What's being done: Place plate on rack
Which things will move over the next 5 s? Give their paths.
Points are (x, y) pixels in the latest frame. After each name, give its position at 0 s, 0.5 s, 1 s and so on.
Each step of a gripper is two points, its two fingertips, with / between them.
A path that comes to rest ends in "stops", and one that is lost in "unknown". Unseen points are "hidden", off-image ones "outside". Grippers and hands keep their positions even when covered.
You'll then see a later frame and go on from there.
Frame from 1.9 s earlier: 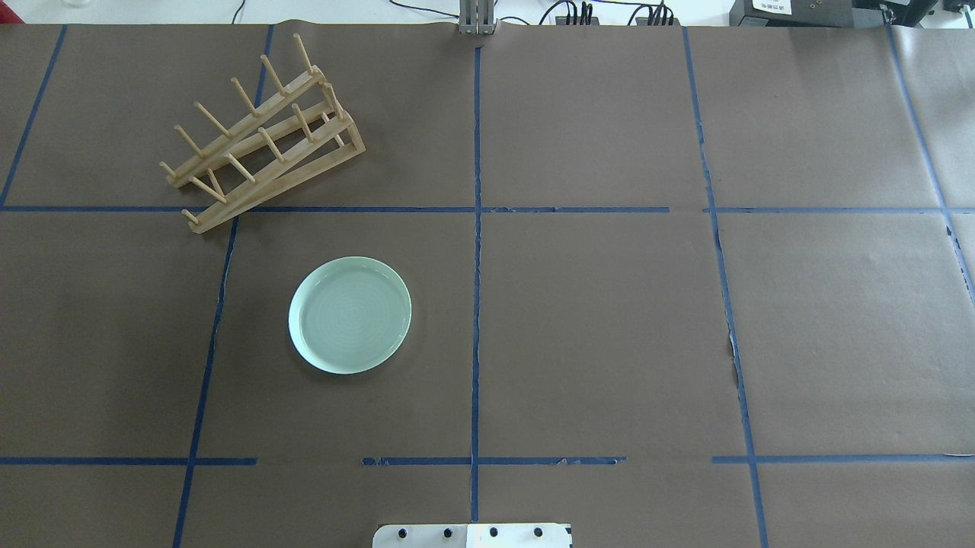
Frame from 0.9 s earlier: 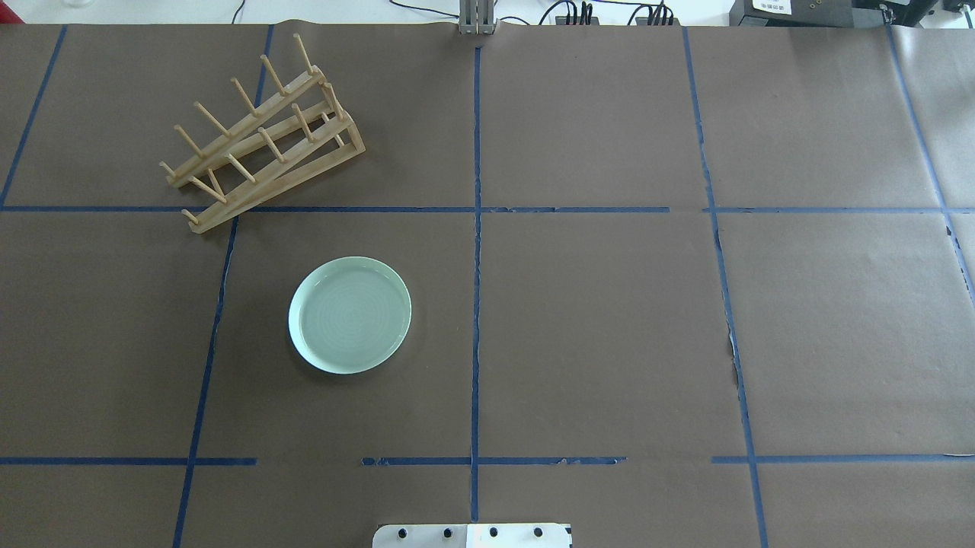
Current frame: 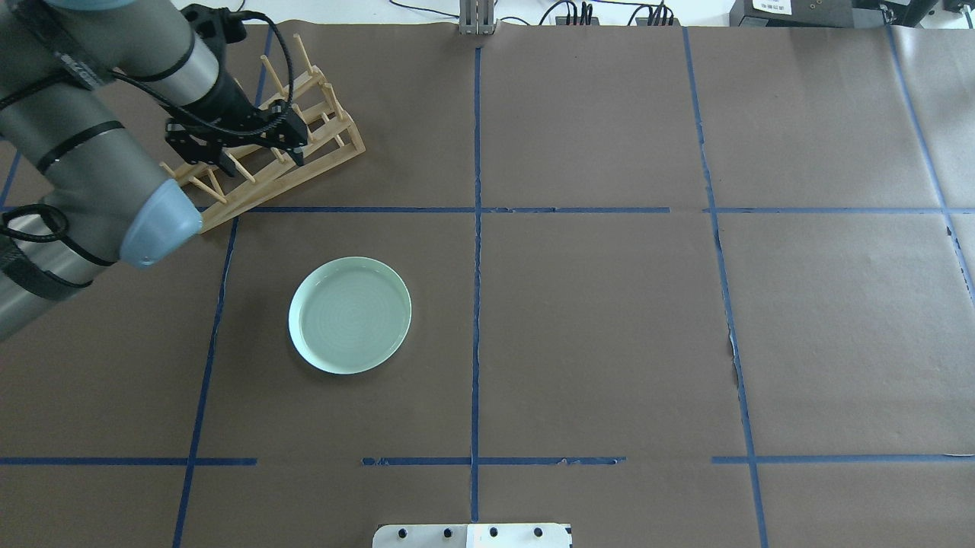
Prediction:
pale green plate: (350, 315) (350, 315) (350, 315) (350, 315) (350, 315) (350, 315) (349, 314) (347, 312) (348, 280) (324, 189) (312, 116)
robot's left gripper: (231, 168)/(294, 159) (350, 219)/(407, 200) (359, 276)/(412, 261) (363, 281)/(417, 267) (363, 272)/(416, 260) (374, 270)/(418, 261) (381, 281)/(411, 275) (391, 291)/(400, 289) (403, 269)/(404, 269) (377, 154)/(379, 153) (338, 9)/(340, 8)

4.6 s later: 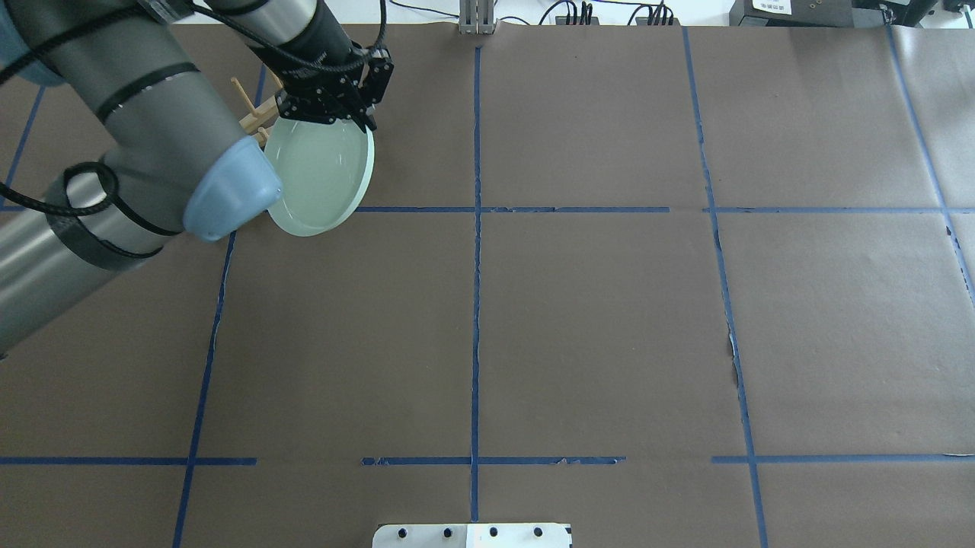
pale green plate: (318, 170) (310, 103) (302, 35) (288, 4) (281, 2) (279, 10) (277, 21) (276, 33) (280, 47) (285, 60) (299, 70)
robot's left gripper: (369, 126)/(371, 125) outside outside outside outside outside outside outside (261, 0)/outside (277, 27)/(277, 25) (269, 28)/(270, 20)

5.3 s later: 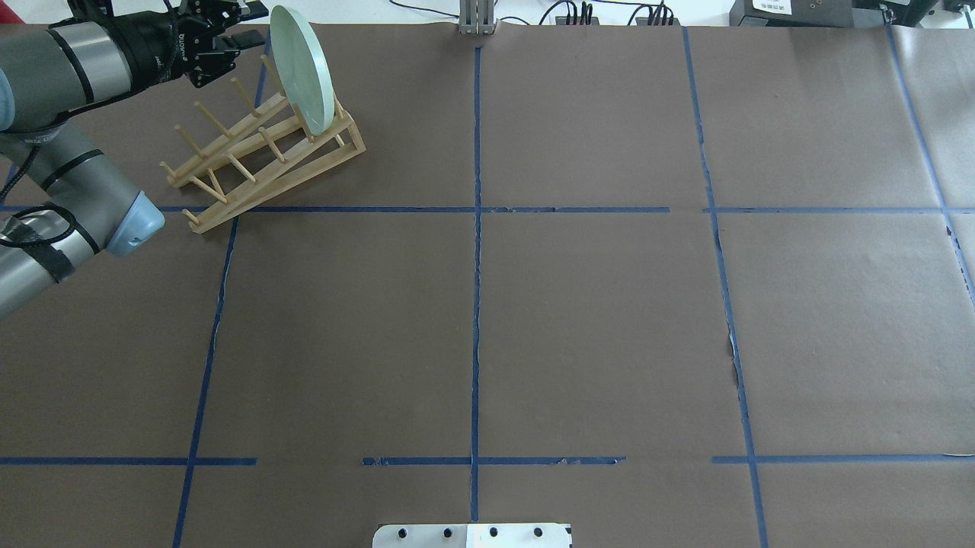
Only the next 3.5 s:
robot's left gripper: (263, 33)/(266, 10) (201, 38)/outside (100, 86)/(140, 67) outside outside outside outside outside

